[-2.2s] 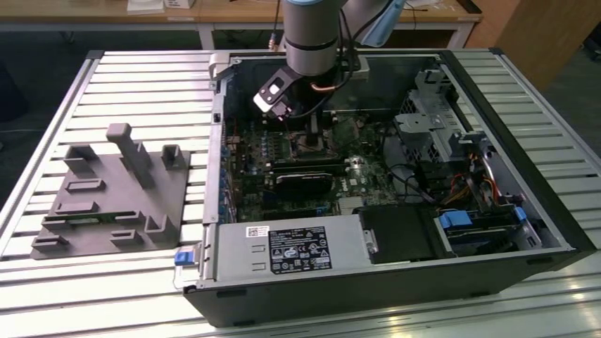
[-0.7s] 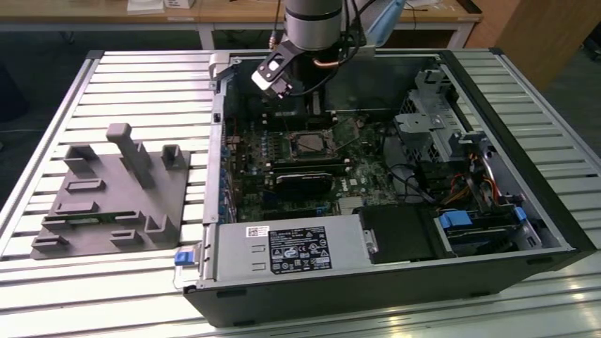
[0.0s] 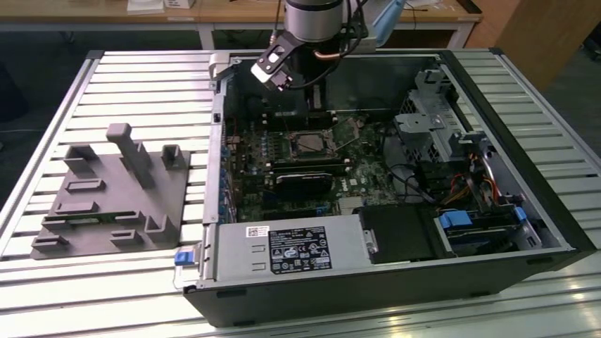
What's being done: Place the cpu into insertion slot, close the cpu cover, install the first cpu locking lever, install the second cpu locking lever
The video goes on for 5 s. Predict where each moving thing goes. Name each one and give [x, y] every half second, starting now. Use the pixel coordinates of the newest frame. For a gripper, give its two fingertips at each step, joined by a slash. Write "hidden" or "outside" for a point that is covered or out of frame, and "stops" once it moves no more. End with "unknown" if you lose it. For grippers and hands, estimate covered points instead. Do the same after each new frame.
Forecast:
gripper: [315, 129]/[315, 129] [315, 129]/[315, 128] [315, 129]/[315, 128] [315, 128]/[315, 128] [315, 126]/[315, 126] [315, 125]/[315, 125] [316, 125]/[316, 125] [321, 125]/[321, 125] [327, 124]/[327, 124] [333, 124]/[333, 124] [338, 123]/[338, 123]

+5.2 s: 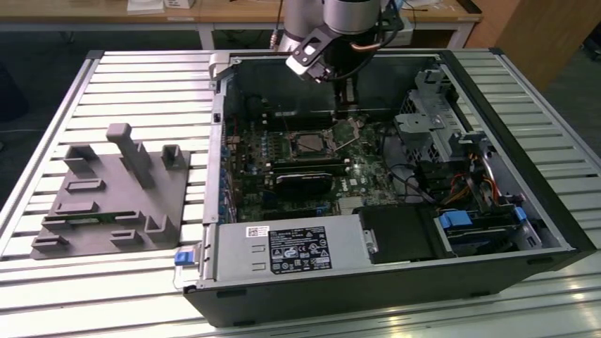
gripper: [341, 123]/[341, 123] [348, 122]/[348, 122] [355, 122]/[355, 121] [361, 121]/[361, 121] [366, 122]/[366, 122] [367, 125]/[367, 125] [367, 128]/[367, 128] [367, 130]/[367, 130] [367, 130]/[367, 130] [364, 131]/[364, 131] [358, 132]/[358, 132]

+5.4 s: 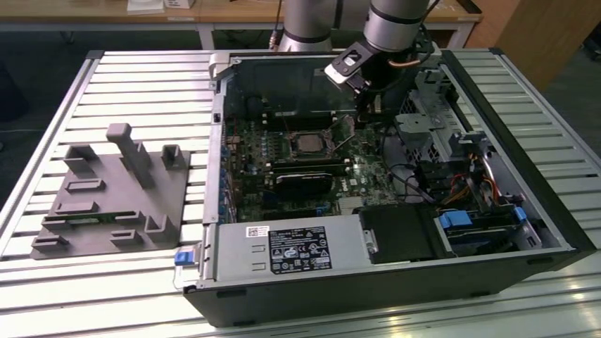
metal CPU socket cover: [342, 131] [340, 131] [338, 130] [336, 129] [334, 129] [331, 129] [327, 129] [324, 130] [322, 131] [320, 133] [318, 134]
gripper: [357, 132]/[357, 132] [357, 132]/[357, 132] [356, 131]/[356, 131] [353, 130]/[353, 130] [347, 130]/[347, 130] [338, 130]/[338, 130] [331, 131]/[331, 130] [329, 131]/[329, 131] [325, 132]/[325, 132] [321, 135]/[321, 135] [320, 138]/[320, 138]

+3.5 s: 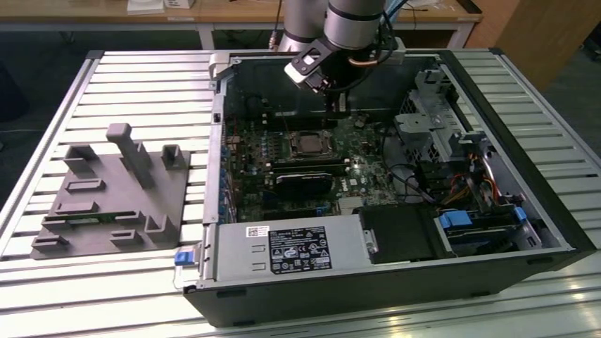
metal CPU socket cover: [324, 130] [322, 131] [320, 133] [318, 134] [315, 136] [313, 138] [312, 140] stops
gripper: [329, 131]/[329, 131] [325, 132]/[325, 132] [321, 135]/[321, 135] [320, 138]/[320, 138] [319, 141]/[319, 140] [319, 143]/[319, 142] [318, 143]/[318, 143] [315, 144]/[315, 144] stops

